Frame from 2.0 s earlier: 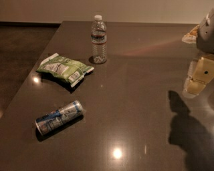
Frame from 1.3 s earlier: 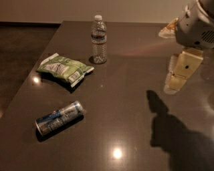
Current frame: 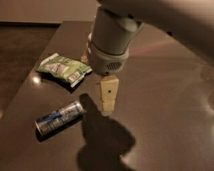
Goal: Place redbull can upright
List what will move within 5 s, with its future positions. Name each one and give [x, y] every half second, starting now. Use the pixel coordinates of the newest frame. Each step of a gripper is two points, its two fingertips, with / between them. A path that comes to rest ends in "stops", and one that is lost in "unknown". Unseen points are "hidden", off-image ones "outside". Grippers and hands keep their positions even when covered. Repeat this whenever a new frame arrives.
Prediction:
blue and silver Red Bull can: [60, 118] [60, 118] [60, 118] [60, 118] [60, 118] [60, 118] [60, 118] [60, 117] [61, 115] [66, 102] [72, 90]
robot gripper with yellow fingers: [106, 115]/[83, 61] [98, 124]/[74, 71] [90, 133]/[65, 81] [84, 138]/[57, 89] [79, 142]/[51, 95] [75, 144]/[49, 98] [69, 143]/[50, 102] [62, 133]/[55, 112] [61, 126]/[56, 111] [65, 112]/[60, 97] [69, 98]/[67, 84]

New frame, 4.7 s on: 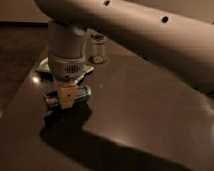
blue and silver Red Bull can: [68, 98] [74, 87] [79, 81] [83, 77] [84, 72] [86, 69] [88, 67] [89, 70] [93, 74] [95, 79] [97, 81]
robot gripper with yellow fingers: [66, 107]/[62, 92] [71, 95]/[69, 81] [74, 89]/[74, 74] [76, 83]/[77, 70] [77, 77]/[80, 65] [80, 73]/[84, 61] [82, 71]/[87, 59] [83, 73]/[88, 61] [86, 78]/[92, 65] [89, 83]/[95, 69] [91, 84]/[97, 71]

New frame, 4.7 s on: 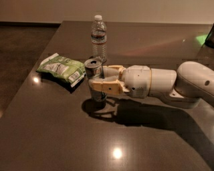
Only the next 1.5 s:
blue and silver Red Bull can: [96, 80] [98, 81] [99, 82] [100, 85]
robot gripper with yellow fingers: [90, 84]/[96, 70] [92, 85]/[98, 71] [93, 86]/[99, 72] [90, 93]/[99, 71]

